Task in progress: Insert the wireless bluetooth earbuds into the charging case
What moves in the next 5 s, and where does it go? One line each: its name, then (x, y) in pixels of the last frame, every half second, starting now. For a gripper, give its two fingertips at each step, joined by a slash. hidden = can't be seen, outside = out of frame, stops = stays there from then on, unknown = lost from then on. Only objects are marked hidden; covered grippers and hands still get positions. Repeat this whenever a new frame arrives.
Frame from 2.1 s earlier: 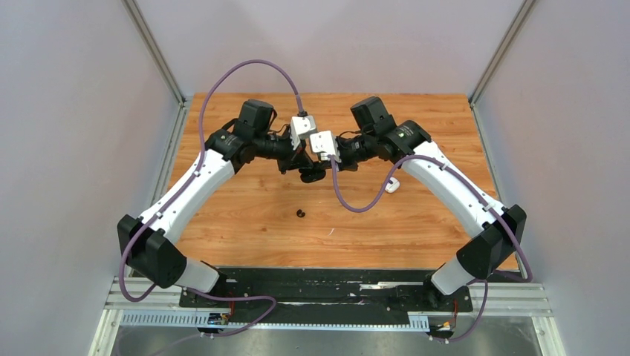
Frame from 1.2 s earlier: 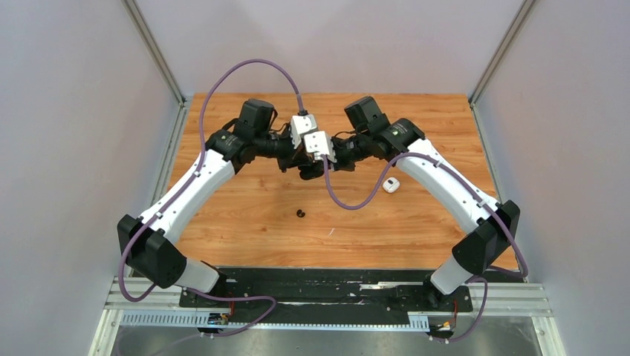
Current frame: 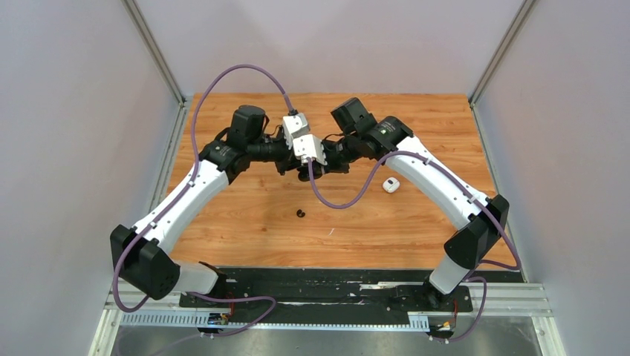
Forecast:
black charging case: (310, 171) (311, 172) (313, 170) (315, 168) (314, 170) (314, 171) (315, 168) (322, 168) (335, 171) (346, 170) (351, 168)
robot's left gripper: (312, 162)/(312, 162) (312, 163)/(312, 163) (314, 158)/(314, 158) (316, 159)/(316, 159) (315, 162)/(315, 162) (316, 161)/(316, 161) (316, 160)/(316, 160) (317, 154)/(317, 156) (293, 139)/(303, 155) (291, 193)/(293, 199) (294, 215)/(290, 224)
robot's right gripper: (318, 173)/(317, 171) (319, 178)/(317, 169) (321, 173)/(320, 159) (332, 159)/(334, 146) (325, 162)/(326, 152) (321, 160)/(321, 155) (320, 161)/(320, 157) (319, 158)/(319, 157) (338, 166)/(338, 165) (353, 163)/(354, 162) (359, 162)/(360, 160)

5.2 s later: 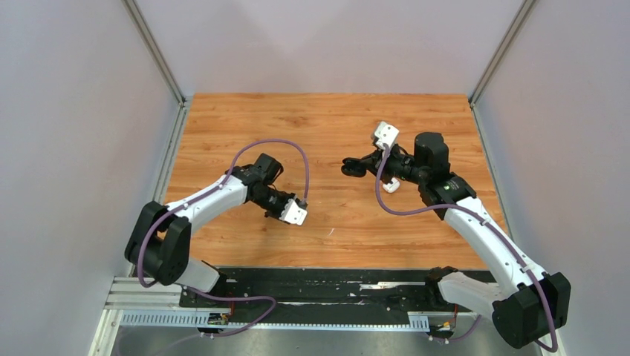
robot's left gripper: (297, 215)/(294, 221) (299, 196)/(301, 202) (298, 210)/(302, 213) (299, 212)/(302, 214) (299, 209)/(302, 211) (307, 199)/(311, 202) (302, 181)/(306, 185) (297, 192)/(297, 197) (299, 197)/(299, 201) (299, 204)/(299, 208) (298, 209)/(298, 209)
robot's right gripper: (359, 162)/(360, 161) (361, 161)/(362, 160) (360, 162)/(361, 161) (364, 158)/(365, 157) (366, 156)/(367, 156) stops

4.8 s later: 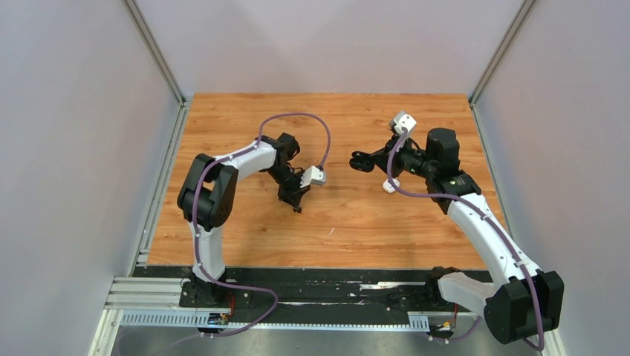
black charging case: (362, 161) (359, 163) (336, 160) (330, 157) (330, 156) (330, 155) (330, 154) (330, 154) (331, 153) (332, 142) (333, 126)
black earbud: (297, 209) (301, 185) (323, 146) hidden hidden hidden hidden hidden hidden hidden hidden
robot's left gripper: (299, 208)/(299, 208) (301, 183)/(301, 183) (319, 144)/(319, 144) (324, 154)/(324, 154) (324, 157)/(324, 157) (323, 154)/(323, 154) (322, 150)/(322, 150) (323, 155)/(323, 155) (325, 152)/(325, 153) (320, 122)/(323, 150) (287, 126)/(300, 142)
robot's right gripper: (369, 157)/(370, 156) (365, 159)/(366, 158) (342, 154)/(343, 153) (334, 151)/(334, 150) (334, 148)/(334, 146) (334, 148)/(335, 146) (334, 148)/(335, 147) (333, 148)/(334, 147) (335, 147)/(336, 145) (334, 145)/(335, 144) (339, 123)/(340, 122)

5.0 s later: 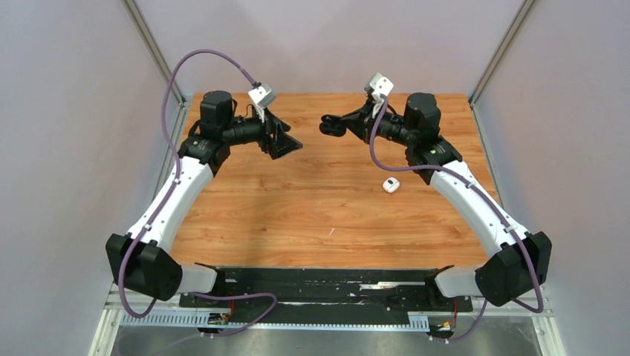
black charging case: (333, 125) (324, 124) (320, 125) (320, 127) (322, 130) (322, 137) (322, 141) (321, 145) (324, 163) (331, 183) (334, 186)
robot's left gripper: (291, 129)/(302, 144) (308, 124)/(313, 136) (314, 126)/(315, 133) (315, 128)/(315, 131) (316, 132)/(316, 136) (316, 142)/(316, 146) (316, 142)/(316, 146) (315, 139)/(317, 142) (313, 169)/(316, 170) (329, 186)/(332, 186) (307, 180)/(324, 183)
robot's right gripper: (339, 121)/(339, 120) (330, 122)/(331, 121) (326, 121)/(327, 120) (326, 121)/(326, 121) (327, 120)/(330, 116) (323, 143)/(328, 125) (320, 160)/(321, 139) (321, 156)/(324, 133) (360, 132)/(380, 119) (374, 139)/(397, 128) (383, 141)/(410, 134)

